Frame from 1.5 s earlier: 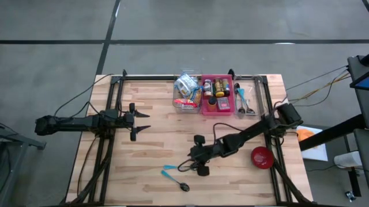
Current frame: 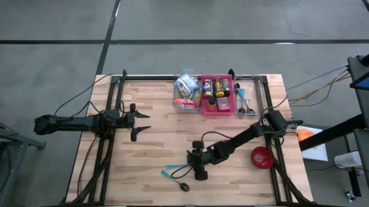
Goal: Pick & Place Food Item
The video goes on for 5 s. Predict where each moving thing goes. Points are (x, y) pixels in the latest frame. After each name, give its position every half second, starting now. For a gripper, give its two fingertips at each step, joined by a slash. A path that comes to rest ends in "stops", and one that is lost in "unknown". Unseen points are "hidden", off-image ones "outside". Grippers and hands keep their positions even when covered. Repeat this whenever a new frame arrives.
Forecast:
teal-handled spoon: (186, 166) (191, 156) (197, 147) (198, 145) (197, 144) (197, 141) (197, 141) (194, 140) (211, 119) (230, 99) (243, 91)
robot's right gripper: (190, 166)/(190, 159) (193, 161)/(193, 154) (201, 146)/(203, 140) (199, 148)/(200, 141) (199, 144)/(199, 140) (199, 141)/(199, 141) (199, 141)/(199, 141) (197, 142)/(197, 141) (207, 124)/(207, 123) (234, 100)/(235, 100) (245, 92)/(246, 91)

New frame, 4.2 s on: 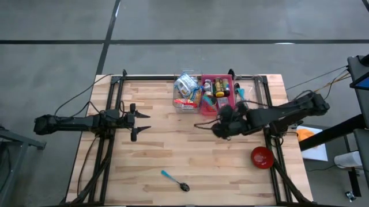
teal-handled spoon: (217, 110) (239, 92) (245, 91) (246, 94) (248, 97) (249, 99) stops
robot's right gripper: (218, 114)/(219, 113) (241, 95)/(242, 95) (247, 93)/(247, 93) (245, 99)/(246, 99) (245, 102)/(246, 102) (244, 102)/(245, 102) (243, 102)/(245, 101) (243, 99)/(246, 99) (235, 98)/(237, 97) (216, 114)/(217, 112) (200, 128)/(201, 126)

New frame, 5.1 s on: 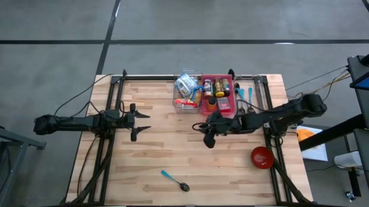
teal-handled spoon: (176, 181) (176, 181) (176, 181) (176, 181) (176, 181) (176, 181) (177, 180) (180, 178) (182, 176) (185, 174) (187, 172)
robot's right gripper: (198, 129)/(199, 127) (190, 154)/(191, 151) (182, 173)/(182, 170) (176, 183)/(177, 180) (175, 185)/(176, 179) (178, 186)/(179, 181) (178, 186)/(179, 182) (181, 184)/(182, 179) (187, 178)/(188, 173) (189, 176)/(190, 172) (189, 175)/(190, 173)

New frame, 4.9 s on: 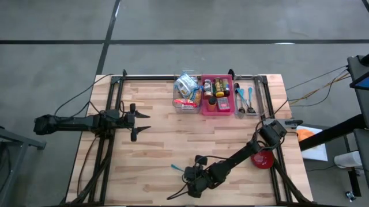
teal-handled spoon: (187, 172) (187, 172) (188, 172) (193, 168) (197, 167) (198, 167) (206, 157) (218, 141) (229, 126) (234, 101) (240, 95)
robot's right gripper: (189, 175)/(190, 173) (190, 175)/(190, 173) (190, 174)/(190, 173) (196, 170)/(196, 169) (202, 166)/(202, 166) (202, 166)/(202, 166) (202, 159)/(202, 159) (212, 136)/(212, 136) (227, 114)/(227, 113) (239, 100)/(239, 100) (243, 98)/(243, 98)

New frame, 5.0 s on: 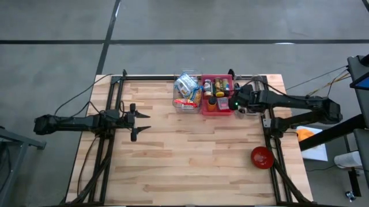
teal-handled spoon: (240, 95) (239, 92) (238, 92) (238, 92) (238, 92) (239, 92) (249, 96) stops
robot's right gripper: (242, 98)/(243, 98) (242, 100)/(242, 100) (243, 102)/(243, 102) (242, 102)/(243, 102) (242, 102)/(244, 102) (242, 102)/(244, 102) (238, 97)/(241, 97) (225, 103)/(225, 102) (213, 122)/(213, 122) (221, 134)/(221, 134) (234, 130)/(234, 130)

